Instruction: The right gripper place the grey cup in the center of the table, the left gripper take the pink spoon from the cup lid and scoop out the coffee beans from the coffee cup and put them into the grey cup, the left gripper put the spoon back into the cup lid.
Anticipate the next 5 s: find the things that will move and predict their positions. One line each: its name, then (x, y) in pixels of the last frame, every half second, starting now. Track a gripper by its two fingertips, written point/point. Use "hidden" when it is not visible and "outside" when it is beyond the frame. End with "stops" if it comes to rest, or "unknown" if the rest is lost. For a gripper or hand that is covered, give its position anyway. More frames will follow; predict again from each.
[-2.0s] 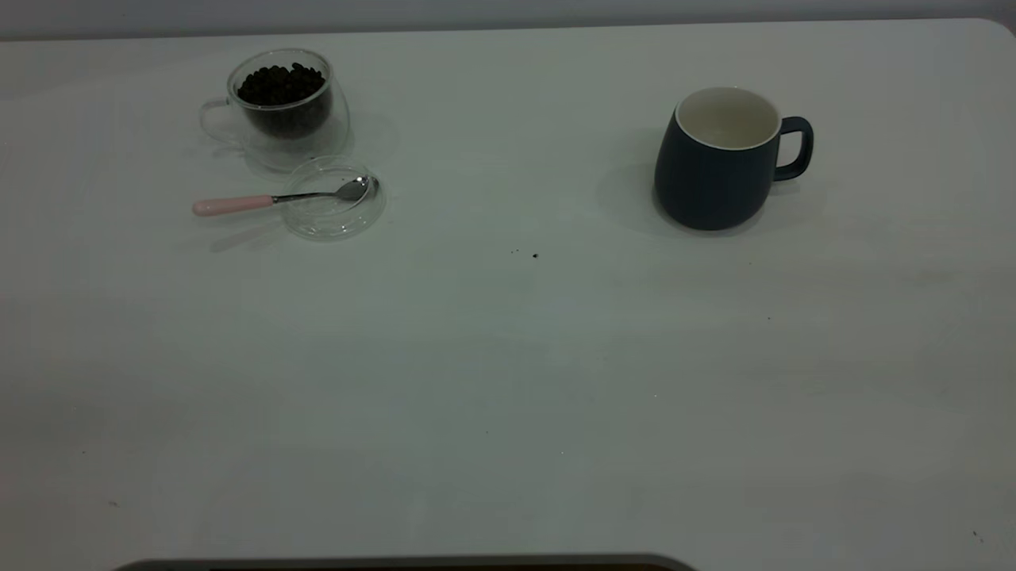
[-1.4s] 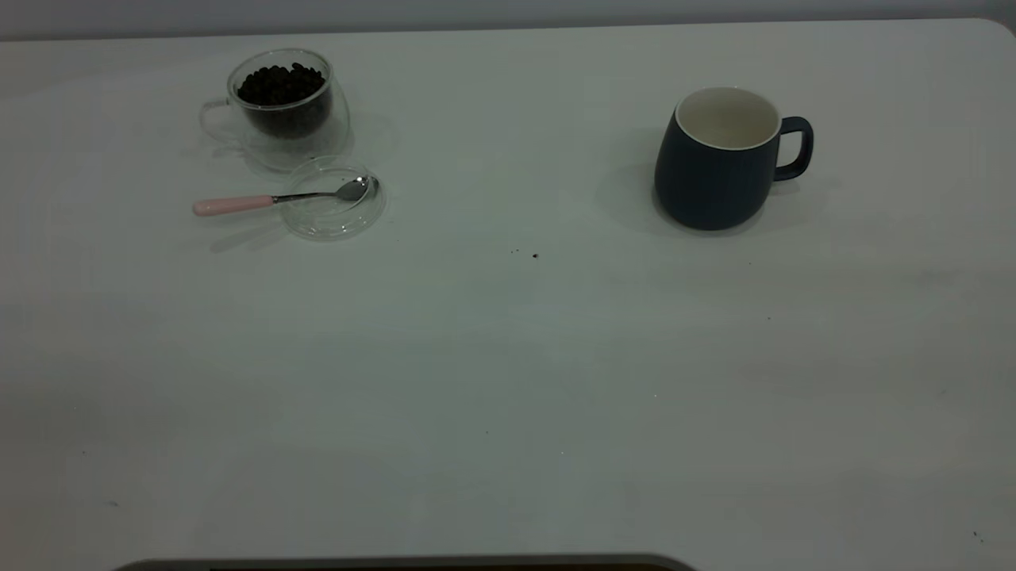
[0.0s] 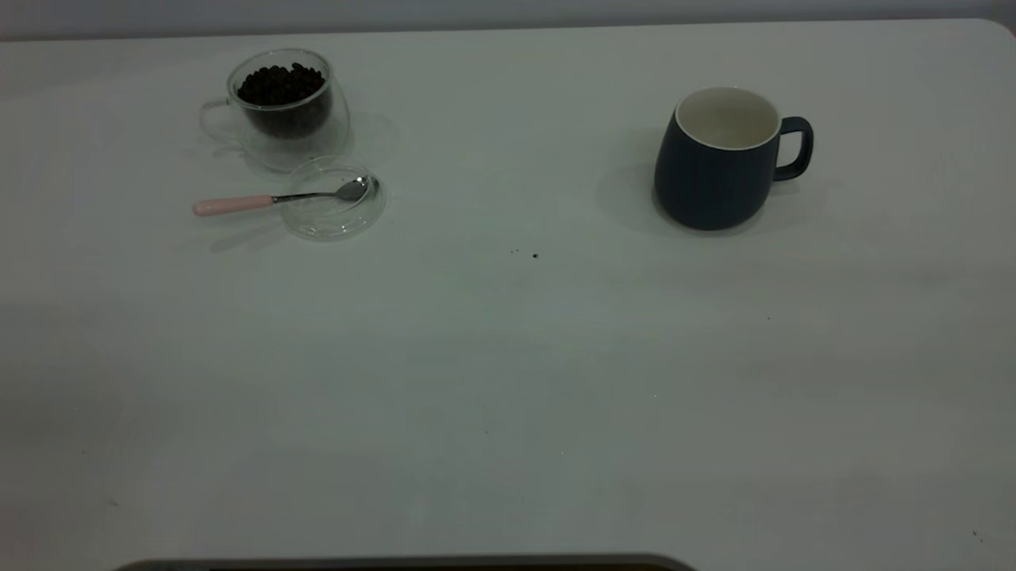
dark grey mug: (726, 157) (726, 157) (726, 157) (726, 157) (726, 157) (692, 156) (626, 155) (561, 154) (527, 154) stops
robot's right gripper: outside outside outside (889, 71)/(909, 25) (849, 161)/(853, 115) (755, 167)/(757, 120) (611, 153)/(621, 108) (596, 140)/(609, 96) outside outside outside

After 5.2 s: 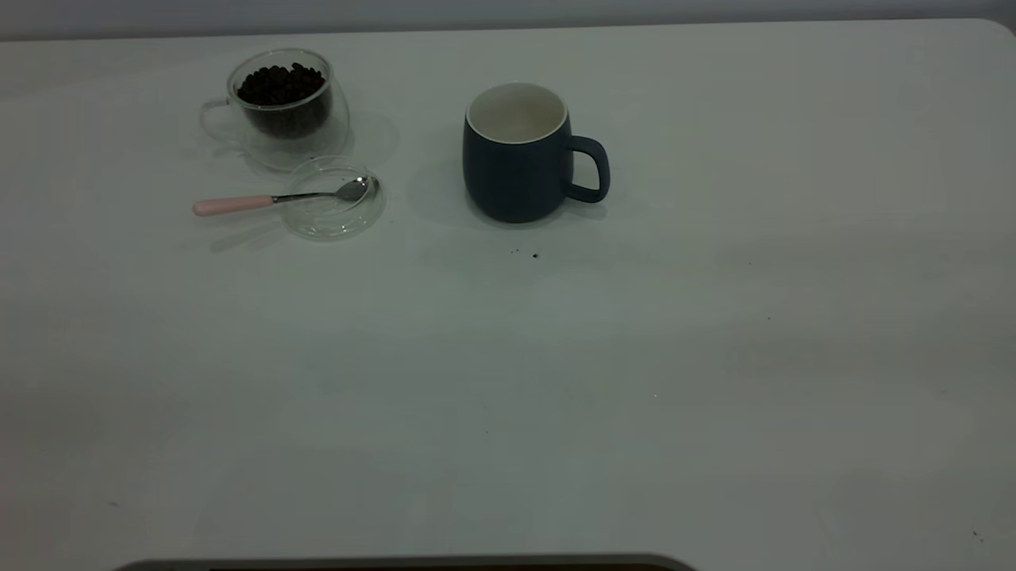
robot's left gripper: outside outside outside outside outside outside outside outside (50, 168)/(81, 124) (86, 222)/(119, 176) (139, 233)/(170, 190)

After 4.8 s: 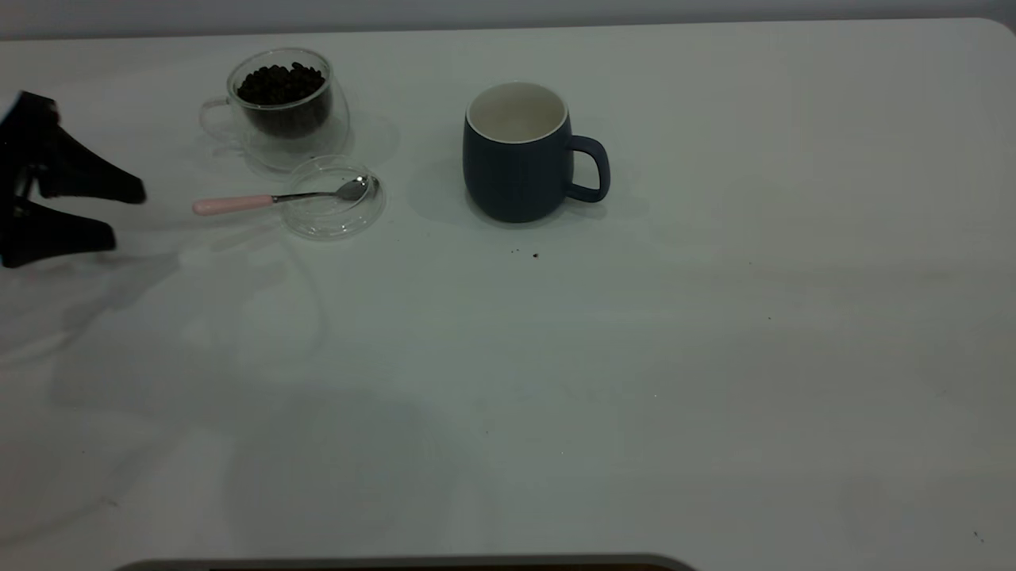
pink-handled spoon: (284, 198) (284, 198) (284, 198) (284, 198) (285, 197) (287, 190) (272, 158) (243, 90) (222, 14) (189, 59) (208, 81)
robot's left gripper: (109, 233)/(139, 187) (153, 206)/(183, 163) (217, 228)/(247, 189) (222, 227)/(248, 195) (221, 215)/(246, 184) (233, 201)/(241, 190) (209, 181)/(216, 171) (152, 41)/(156, 30) (100, 11)/(108, 3) (140, 66)/(147, 59) (167, 101)/(173, 93)

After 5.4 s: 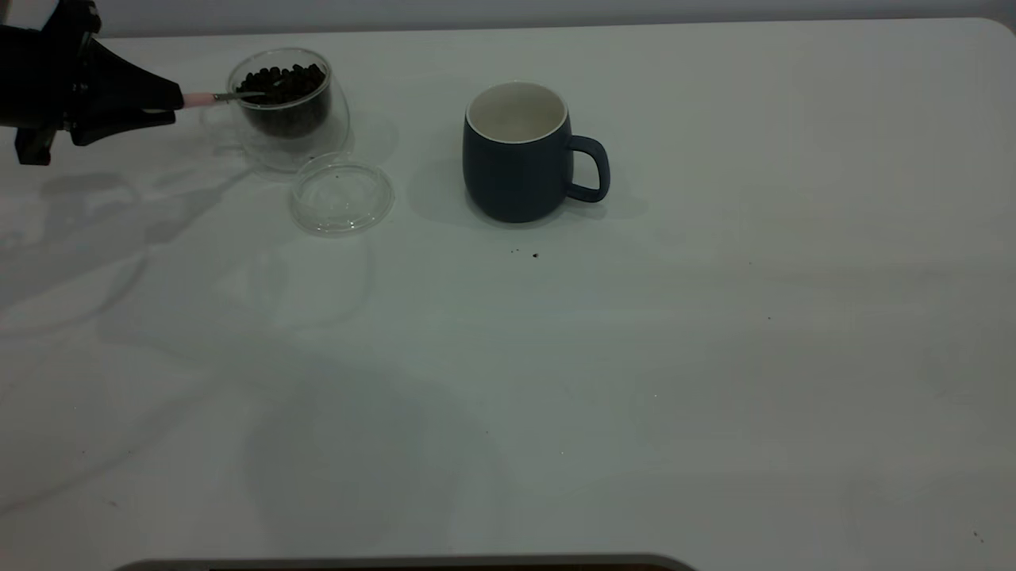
pink-handled spoon: (221, 97) (209, 98) (192, 91) (185, 76) (194, 67) (235, 69) (317, 78) (364, 84) (410, 90) (429, 88) (373, 36)
robot's left gripper: (172, 104)/(177, 95) (171, 121)/(175, 111) (122, 104)/(124, 92) (122, 86)/(122, 73) (125, 86)/(124, 72) (157, 88)/(157, 74) (276, 92)/(277, 79) (350, 102)/(354, 90) (382, 99)/(388, 92) (374, 103)/(380, 102) (325, 22)/(331, 19)

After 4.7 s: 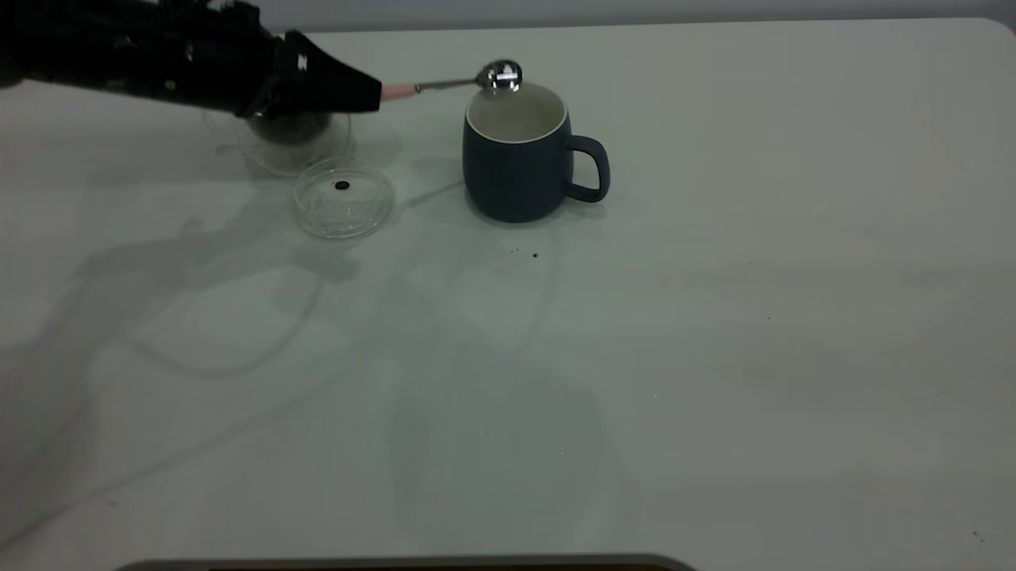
pink-handled spoon: (429, 86) (332, 4) (293, 98) (256, 189) (270, 198) (283, 208) (290, 213) stops
robot's left gripper: (374, 96)/(380, 95) outside (180, 121)/(183, 113) (192, 194)/(197, 186) (207, 228)/(212, 219) (201, 228)/(220, 194) (113, 74)/(118, 18) outside outside outside outside

